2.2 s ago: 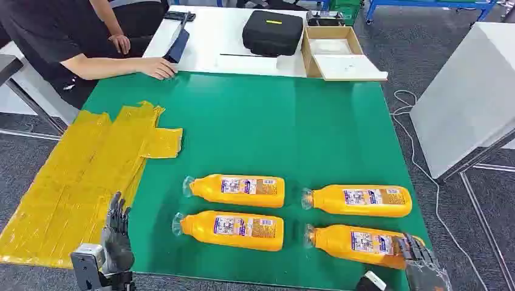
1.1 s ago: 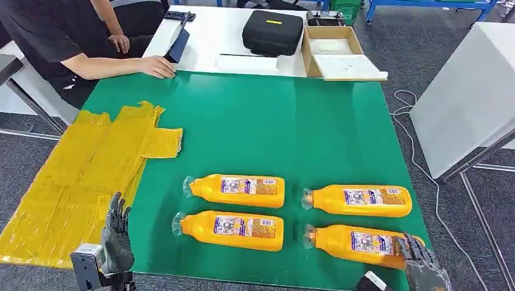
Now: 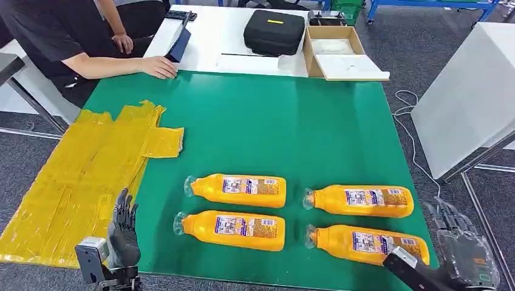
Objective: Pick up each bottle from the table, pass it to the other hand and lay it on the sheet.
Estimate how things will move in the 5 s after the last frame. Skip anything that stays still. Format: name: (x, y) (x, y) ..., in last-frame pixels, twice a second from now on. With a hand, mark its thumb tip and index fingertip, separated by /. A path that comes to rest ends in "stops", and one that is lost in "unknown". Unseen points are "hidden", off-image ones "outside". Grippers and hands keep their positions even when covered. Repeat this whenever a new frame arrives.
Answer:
orange detergent bottle: (367, 245) (367, 244) (357, 227) (347, 210) (342, 210) (347, 211) (415, 179) (337, 158) (259, 136) (228, 124) (209, 115)
orange detergent bottle: (360, 200) (360, 200) (353, 188) (347, 175) stops
left robot hand: (111, 225)/(126, 189) (112, 224)/(126, 190) (111, 223)/(124, 189) (109, 221)/(121, 188) (109, 219)/(121, 186) (112, 219)/(121, 188) (133, 219)/(117, 189) (152, 194)/(130, 156) (171, 169)/(142, 123) (182, 163)/(155, 117) (191, 162)/(167, 117)
right robot hand: (418, 256)/(425, 204) (393, 255)/(403, 215) (375, 239)/(385, 205) (362, 224)/(371, 195) (358, 225)/(368, 199) (367, 228)/(374, 197) (451, 204)/(445, 157) (369, 183)/(366, 142) (288, 162)/(288, 128) (259, 151)/(259, 119) (243, 143)/(244, 111)

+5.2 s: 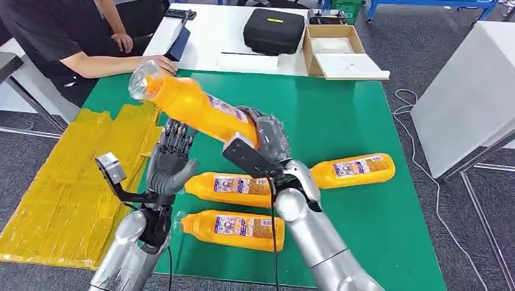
orange detergent bottle: (201, 111) (171, 135) (160, 153) (153, 161) (149, 161) (147, 159) (131, 149) (102, 138) (73, 126) (85, 134) (108, 146)
left robot hand: (195, 162)/(172, 117) (192, 157)/(165, 111) (185, 168)/(163, 124) (179, 172)/(160, 133) (172, 171)/(157, 140) (166, 168)/(154, 140) (147, 159)/(137, 130) (120, 151)/(110, 119) (92, 142)/(83, 108) (102, 150)/(92, 115) (120, 164)/(109, 126)
right robot hand: (237, 140)/(237, 109) (203, 162)/(206, 137) (194, 180)/(196, 151) (188, 188)/(189, 156) (185, 189)/(185, 154) (186, 189)/(186, 146) (205, 188)/(208, 142) (235, 188)/(237, 146) (264, 187)/(265, 151) (267, 189)/(267, 154) (263, 192)/(262, 156)

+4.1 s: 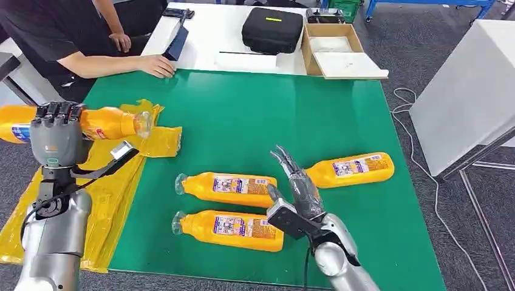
orange detergent bottle: (68, 124) (90, 136) (112, 149) (134, 162) (135, 161) (126, 145) (116, 125) (119, 104) (123, 89) stops
left robot hand: (87, 140)/(78, 106) (105, 153)/(95, 117) (123, 166)/(112, 128) (142, 179)/(130, 139) (134, 179)/(119, 142) (101, 162)/(85, 130) (61, 142)/(46, 116) (59, 126)/(45, 103) (63, 114)/(50, 95) (59, 119)/(47, 99) (53, 123)/(43, 103)
right robot hand: (270, 187)/(271, 152) (266, 190)/(266, 154) (262, 193)/(261, 157) (258, 195)/(256, 159) (254, 199)/(252, 163) (284, 189)/(288, 151) (322, 175)/(334, 136) (355, 182)/(362, 145) (374, 185)/(377, 153) (355, 168)/(359, 141) (347, 160)/(351, 138)
human hand on the left: (170, 60)/(176, 70) (170, 60)/(177, 70) (170, 60)/(177, 70) (171, 60)/(177, 70) (146, 68)/(152, 77) (119, 86)/(119, 100) (91, 107)/(86, 127) (101, 97)/(95, 115) (117, 83)/(112, 98) (129, 81)/(125, 95) (136, 80)/(133, 93)

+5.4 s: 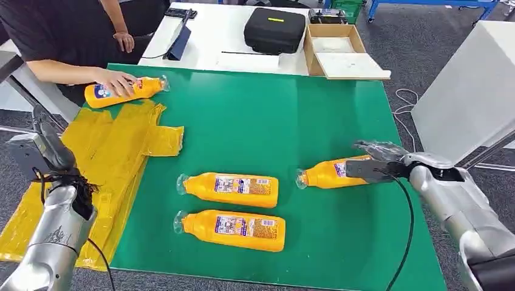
orange detergent bottle: (125, 91) (132, 92) (153, 84) (222, 100) (296, 132) (244, 104) (174, 82) (147, 82) (145, 85) (143, 83) (147, 59)
orange detergent bottle: (348, 171) (348, 171) (348, 171) (346, 169) (345, 173) (344, 178) (344, 180) (341, 185) (338, 187) (337, 184) (375, 127)
left robot hand: (47, 125)/(38, 107) (41, 127)/(33, 110) (38, 126)/(31, 109) (49, 118)/(41, 99) (57, 115)/(51, 97) (62, 114)/(54, 95) (61, 113)/(53, 94) (56, 113)/(47, 95) (49, 110)/(41, 93) (46, 108)/(39, 91) (64, 116)/(41, 101)
right robot hand: (351, 164)/(355, 145) (373, 163)/(372, 143) (382, 165)/(380, 145) (366, 174)/(365, 153) (356, 176)/(357, 155) (354, 179)/(357, 155) (353, 181)/(356, 157) (346, 191)/(349, 166) (341, 197)/(347, 172) (340, 197)/(347, 172) (390, 142)/(393, 111)
human hand on the left: (137, 80)/(134, 93) (142, 74)/(144, 86) (146, 65)/(146, 79) (202, 94)/(196, 105) (272, 123)/(262, 133) (220, 99)/(213, 110) (148, 71)/(145, 84) (121, 69)/(120, 82) (118, 75)/(118, 86) (115, 73)/(116, 84) (124, 27)/(122, 38)
human hand on the right: (114, 37)/(123, 51) (114, 37)/(123, 51) (115, 37)/(124, 51) (120, 38)/(126, 53) outside (130, 46)/(133, 59) (123, 45)/(128, 58) (115, 46)/(124, 58) (113, 48)/(123, 59) (111, 48)/(120, 59) (112, 40)/(121, 52)

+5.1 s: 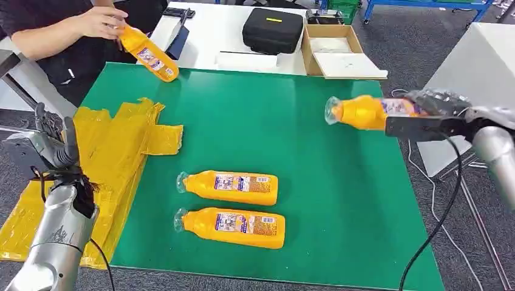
orange detergent bottle: (148, 53) (159, 46) stops
orange detergent bottle: (385, 113) (307, 48) (269, 66) (232, 83) (198, 98) (185, 101) (172, 104) (155, 113) (130, 141) (121, 152) (117, 156)
left robot hand: (68, 118)/(41, 104) (106, 129)/(68, 107) (125, 131)/(92, 103) (144, 133)/(117, 99) (161, 135)/(138, 96) (167, 136)/(143, 98) (174, 137)/(149, 99) (176, 141)/(152, 102) (166, 155)/(148, 109) (158, 163)/(140, 118) (153, 164)/(137, 120)
right robot hand: (402, 129)/(404, 96) (328, 71)/(338, 34) (289, 89)/(297, 54) (249, 106)/(256, 75) (215, 121)/(221, 93) (202, 125)/(209, 97) (189, 129)/(197, 102) (174, 138)/(183, 111) (155, 163)/(165, 133) (149, 174)/(157, 142) (147, 178)/(153, 143)
human hand on the left: (126, 16)/(124, 27) (143, 20)/(157, 10) outside outside outside outside outside outside outside outside outside

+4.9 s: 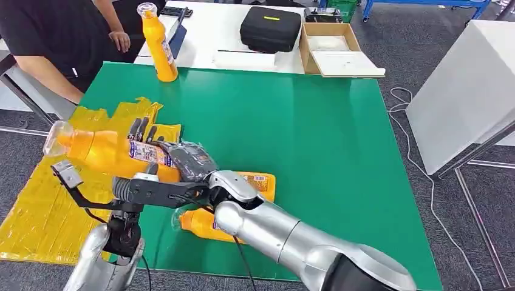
orange detergent bottle: (117, 156) (117, 155) (128, 155) (135, 156) (135, 153) (132, 148) (103, 132) (80, 125) (89, 145) (107, 160) (119, 171)
left robot hand: (154, 164)/(138, 120) (152, 162)/(135, 119) (143, 156)/(133, 117) (136, 152)/(128, 121) (137, 149)/(123, 124) (128, 141)/(113, 116) (113, 125)/(67, 115) (112, 125)/(53, 120) (121, 154)/(110, 125) (136, 168)/(136, 136) (146, 179)/(149, 147)
right robot hand: (147, 178)/(153, 143) (147, 178)/(153, 143) (154, 179)/(159, 146) (159, 180)/(163, 148) (160, 181)/(162, 145) (189, 151)/(199, 101) (259, 110)/(270, 60) (298, 103)/(301, 61) (290, 111)/(291, 69) (283, 119)/(284, 77) (277, 123)/(277, 80)

